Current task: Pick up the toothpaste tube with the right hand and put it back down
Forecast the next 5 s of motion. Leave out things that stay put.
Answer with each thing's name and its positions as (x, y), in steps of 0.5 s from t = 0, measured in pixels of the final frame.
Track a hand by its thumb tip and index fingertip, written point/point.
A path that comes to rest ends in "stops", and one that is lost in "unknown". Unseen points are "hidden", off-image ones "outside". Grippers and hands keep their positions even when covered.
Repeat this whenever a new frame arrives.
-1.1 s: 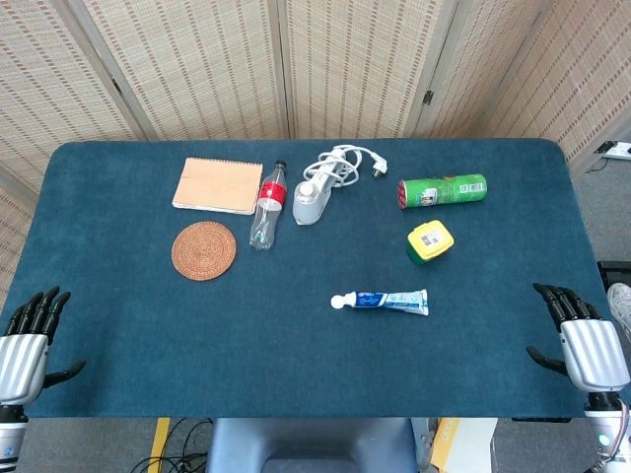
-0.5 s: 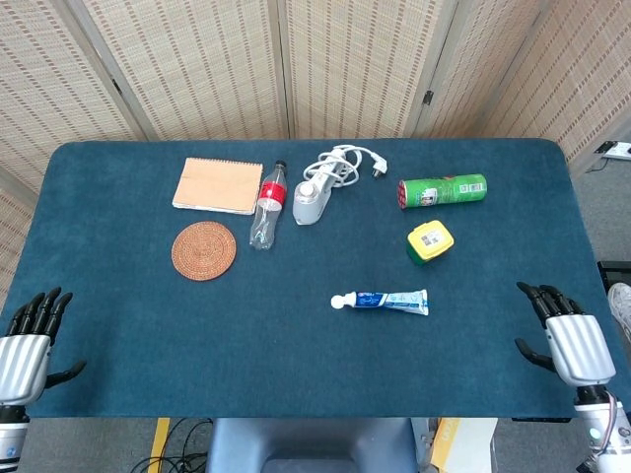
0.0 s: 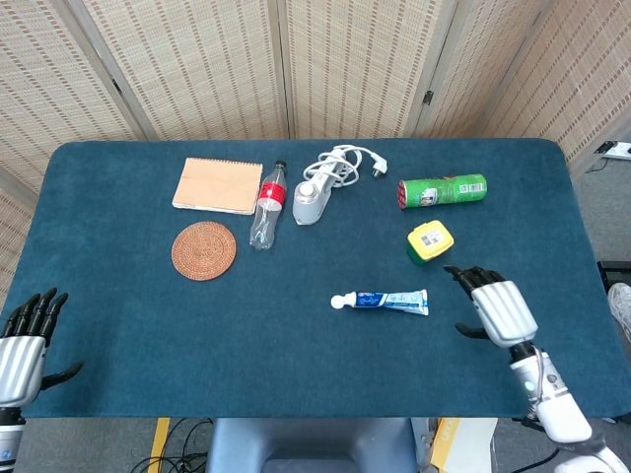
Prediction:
blue and white toothpaste tube: (383, 301) (383, 301) (383, 301) (383, 301) (373, 303) (341, 316) (299, 322) (258, 317) (233, 307) (224, 301) (222, 297)
left robot hand: (82, 363)/(67, 294) (74, 365)/(55, 297) (68, 367)/(48, 299) (65, 369)/(45, 301) (79, 357)/(56, 288) (106, 330)/(72, 261) (76, 290)/(103, 237) (108, 276)/(136, 228) (127, 262)/(154, 217) (142, 262)/(172, 218) (154, 259)/(191, 218)
right robot hand: (456, 325)/(444, 267) (402, 315)/(386, 268) (385, 317)/(372, 278) (382, 312)/(373, 283) (372, 312)/(364, 289) (341, 325)/(336, 302) (301, 331)/(296, 308) (262, 328)/(259, 305) (237, 318)/(237, 296) (227, 311)/(228, 289) (225, 307)/(227, 286)

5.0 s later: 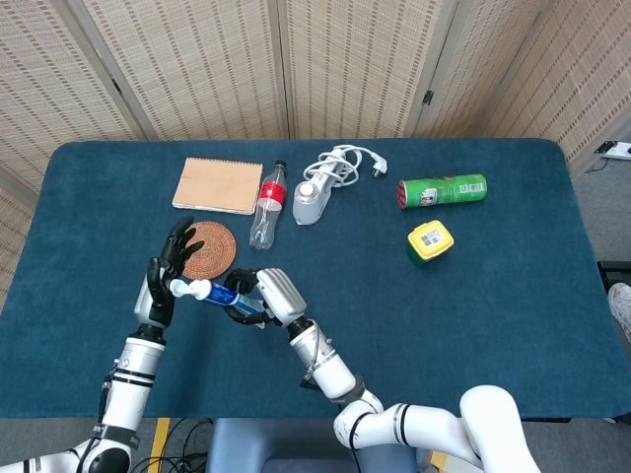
blue and white toothpaste tube: (222, 297) (233, 298) (238, 305) (242, 309) (242, 312) (243, 315) (244, 316) (254, 316) (311, 308) (342, 299) (347, 299)
left robot hand: (154, 259)/(191, 218) (172, 257)/(208, 221) (181, 260)/(209, 221) (194, 278)/(212, 221) (216, 298)/(233, 231) (233, 306)/(248, 239) (238, 311)/(253, 245) (230, 309)/(245, 245) (214, 307)/(225, 242) (202, 300)/(209, 237) (183, 291)/(179, 228)
right robot hand: (225, 307)/(227, 286) (233, 307)/(234, 286) (238, 314)/(236, 293) (242, 318)/(239, 295) (238, 320)/(235, 298) (236, 322)/(233, 300) (237, 323)/(234, 301) (247, 323)/(244, 302) (311, 314)/(301, 295) (348, 304)/(328, 280) (373, 298)/(341, 250)

